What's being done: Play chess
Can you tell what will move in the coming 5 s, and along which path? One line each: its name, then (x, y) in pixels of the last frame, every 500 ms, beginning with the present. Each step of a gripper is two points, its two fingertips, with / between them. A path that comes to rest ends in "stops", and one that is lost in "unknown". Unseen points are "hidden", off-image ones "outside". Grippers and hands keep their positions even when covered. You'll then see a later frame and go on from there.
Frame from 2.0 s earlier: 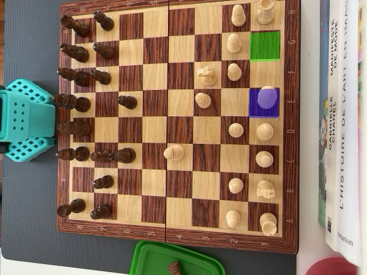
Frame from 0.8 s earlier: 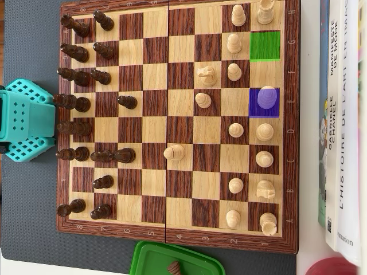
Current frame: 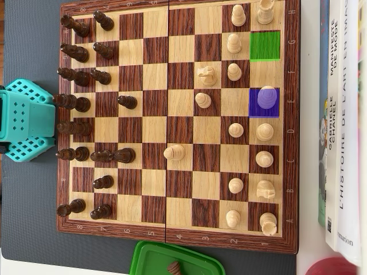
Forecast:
gripper: outside outside outside outside (74, 58)/(75, 81) (153, 86)/(153, 102) (176, 79)/(176, 96) (208, 87)/(208, 102) (232, 88)/(232, 103) (255, 89)/(255, 104) (264, 80)/(265, 95)

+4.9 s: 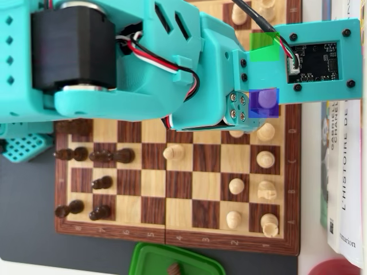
white chess king: (267, 97) (267, 97) (267, 97) (267, 97) (267, 98) (268, 100) (268, 100) (268, 99) (268, 83) (267, 54) (263, 35)
gripper: (264, 85)/(265, 100) (263, 78)/(264, 93) (273, 78)/(274, 92) (268, 77)/(270, 90) (268, 81)/(269, 95) (269, 86)/(270, 100) (269, 86)/(270, 99) (268, 86)/(269, 95) (271, 84)/(271, 92) (265, 41)/(267, 49) (259, 17)/(261, 25)

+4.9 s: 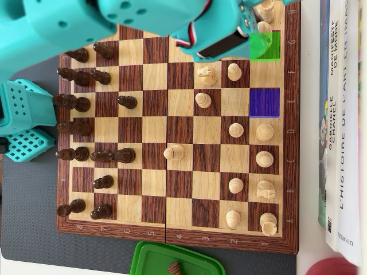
gripper: (260, 20)/(262, 28) (259, 17)/(261, 25) (266, 19)/(268, 27) (265, 25)/(267, 33) (264, 27)/(266, 35) (264, 27)/(267, 37) (264, 27)/(267, 37) (264, 27)/(267, 35) (267, 24)/(269, 32) (261, 18)/(263, 27) (261, 19)/(263, 30)

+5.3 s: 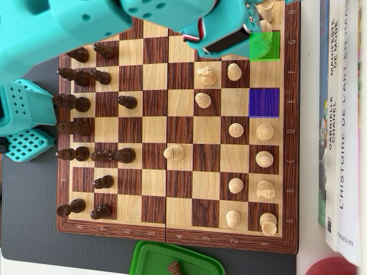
gripper: (260, 19)/(264, 33) (262, 16)/(266, 31) (256, 3)/(261, 19) outside outside outside outside outside/(263, 2) outside outside/(266, 1) outside

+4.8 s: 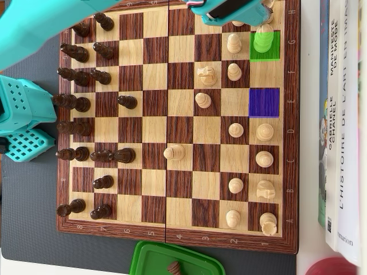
white chess rook: (265, 10) (265, 10) (267, 9) (267, 8) hidden hidden hidden (259, 52) (272, 57) (268, 66) (265, 69)
gripper: outside/(266, 1) outside/(274, 2) outside outside outside outside (224, 18)/(226, 25) (257, 44)/(258, 52) (277, 46)/(278, 53) (273, 53)/(274, 59) (272, 55)/(272, 61)

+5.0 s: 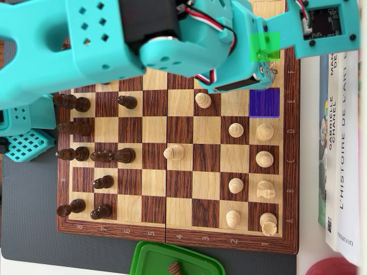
gripper: (272, 55)/(272, 61) (272, 55)/(273, 61) (272, 55)/(274, 67) (273, 53)/(275, 65) (276, 48)/(279, 61) (274, 36)/(276, 51) (220, 77)/(221, 94) (145, 106)/(144, 122) (144, 104)/(143, 121) (85, 80)/(85, 102) outside

